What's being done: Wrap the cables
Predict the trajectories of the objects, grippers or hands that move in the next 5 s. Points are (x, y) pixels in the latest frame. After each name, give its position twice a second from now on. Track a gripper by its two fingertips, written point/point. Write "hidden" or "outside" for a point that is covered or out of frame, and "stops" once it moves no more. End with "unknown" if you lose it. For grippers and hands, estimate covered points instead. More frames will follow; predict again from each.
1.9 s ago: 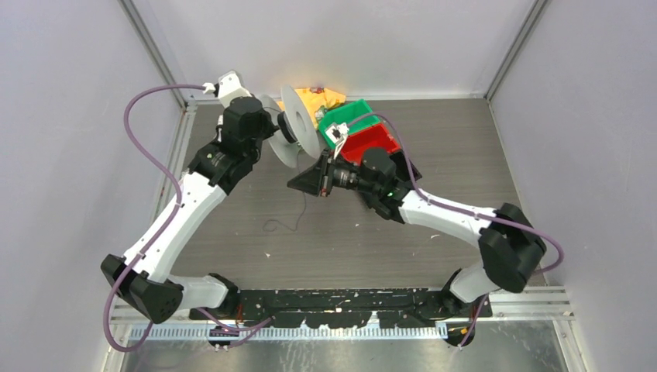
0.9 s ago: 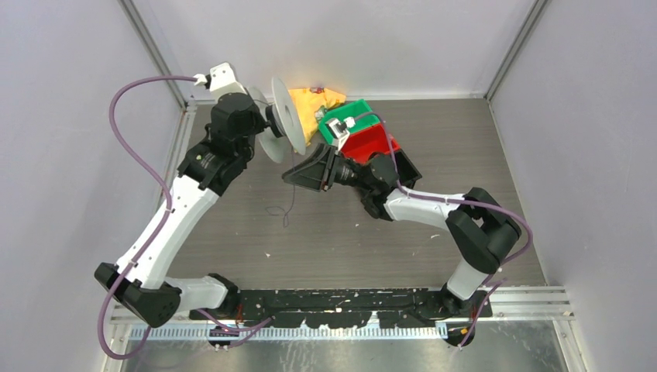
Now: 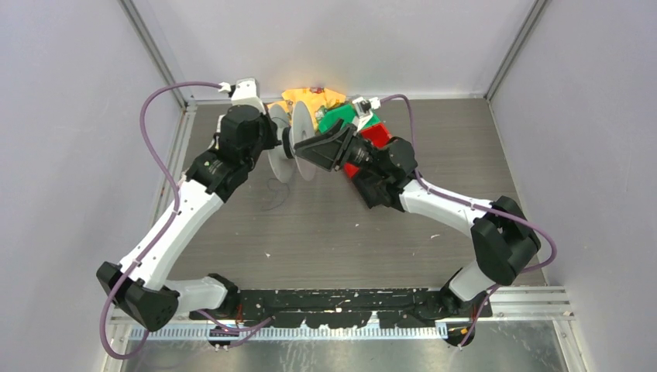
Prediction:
white plastic spool: (292, 142) (293, 147) (280, 96) (279, 74) (279, 70) (274, 71) (273, 73) (272, 73) (270, 74) (279, 79) (293, 84)
thin purple cable: (281, 170) (288, 164) (290, 132) (298, 120) (296, 119) (296, 121) (292, 123) (288, 120) (292, 125) (317, 144) (316, 169)
robot's left gripper: (273, 125)/(274, 125) (276, 127)/(277, 127) (256, 79)/(258, 78) (252, 55)/(254, 55) (250, 48)/(251, 48) (245, 53)/(246, 53) (244, 56)/(245, 56) (243, 56)/(244, 56) (240, 55)/(242, 55) (260, 62)/(261, 62) (270, 59)/(271, 59)
robot's right gripper: (295, 151)/(294, 145) (311, 132)/(312, 127) (339, 145)/(356, 135) (311, 180)/(329, 172) (303, 163)/(322, 159) (308, 161)/(308, 161) (303, 165)/(318, 162) (285, 153)/(299, 150) (295, 162)/(295, 162) (303, 178)/(303, 178) (307, 216)/(307, 216)

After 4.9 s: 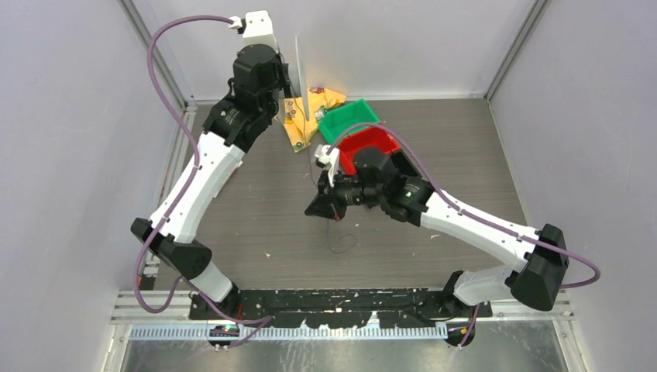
white plastic spool: (291, 80) (311, 114) (318, 157) (320, 182) (324, 172) (322, 141) (321, 125) (323, 116) (323, 111) (321, 109) (315, 104)
thin purple cable: (314, 170) (329, 169) (345, 163) (351, 163) (341, 158) (329, 135) (325, 121) (324, 116) (324, 113) (322, 115) (316, 117)
robot's left gripper: (270, 61)/(272, 61) (290, 83)/(291, 83) (315, 138)/(316, 138) (323, 162)/(323, 163) (320, 138)/(321, 139) (312, 112)/(313, 113) (306, 92)/(307, 92) (305, 84)/(306, 84) stops
robot's right gripper: (306, 211)/(306, 211) (309, 189)/(309, 189) (344, 142)/(344, 142) (364, 133)/(364, 133) (353, 158)/(360, 150) (346, 158)/(356, 148) (345, 156)/(356, 149) (343, 150)/(354, 146) (337, 152)/(341, 150) (323, 160)/(325, 158) (311, 166)/(312, 164)

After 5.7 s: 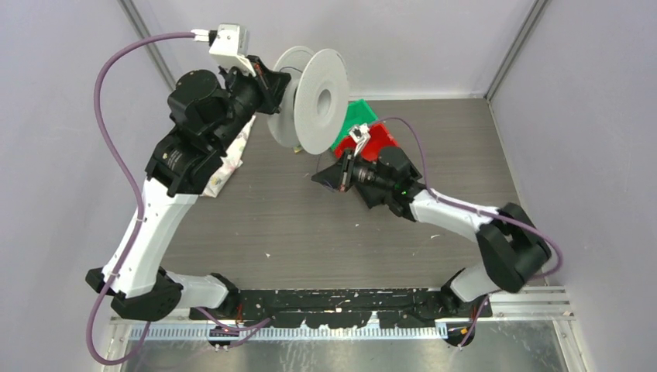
white plastic spool: (308, 99) (290, 118) (306, 157) (304, 193) (314, 187) (317, 182) (315, 178) (318, 174) (316, 169) (308, 156) (304, 159)
thin purple cable: (309, 121) (298, 147) (312, 161) (311, 181) (319, 175) (320, 169) (318, 167) (318, 164) hidden hidden hidden
robot's left gripper: (286, 72)/(287, 73) (273, 95)/(275, 95) (304, 127)/(305, 127) (314, 169)/(315, 170) (321, 163)/(322, 164) (321, 154)/(321, 155) (320, 149)/(321, 150) (320, 143)/(320, 144) (313, 133)/(314, 133) (299, 124)/(299, 124) (289, 132)/(290, 132)
robot's right gripper: (312, 178)/(312, 178) (309, 206)/(309, 206) (329, 167)/(329, 167) (342, 173)/(342, 173) (344, 170)/(344, 170) (341, 180)/(342, 173) (342, 180)/(344, 171) (348, 175)/(348, 175) (353, 175)/(358, 166) (361, 174)/(368, 167) (384, 170)/(407, 155)

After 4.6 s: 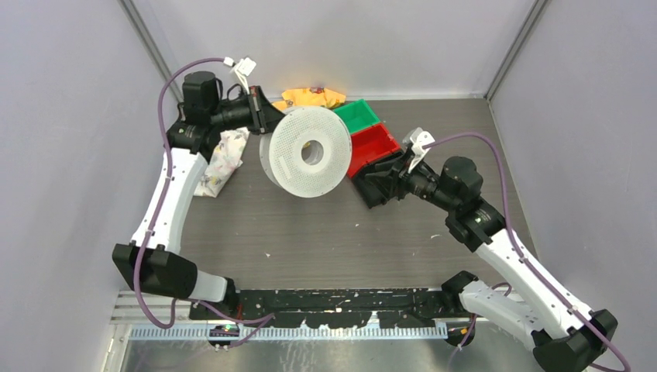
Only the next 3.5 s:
white plastic spool: (306, 152) (303, 162) (306, 175) (307, 185) (313, 192) (322, 197) stops
robot's left gripper: (294, 122)/(294, 122) (291, 138)/(291, 138) (296, 157)/(296, 157) (296, 167)/(297, 166) (283, 176)/(292, 170) (256, 156)/(272, 153) (239, 174)/(258, 171) (237, 185)/(255, 181)
robot's right gripper: (367, 175)/(375, 166) (385, 170)/(410, 155) (383, 173)/(408, 159) (381, 174)/(405, 161) (378, 175)/(402, 162) (383, 161)/(414, 155) (424, 145)/(456, 155) (424, 149)/(455, 161)

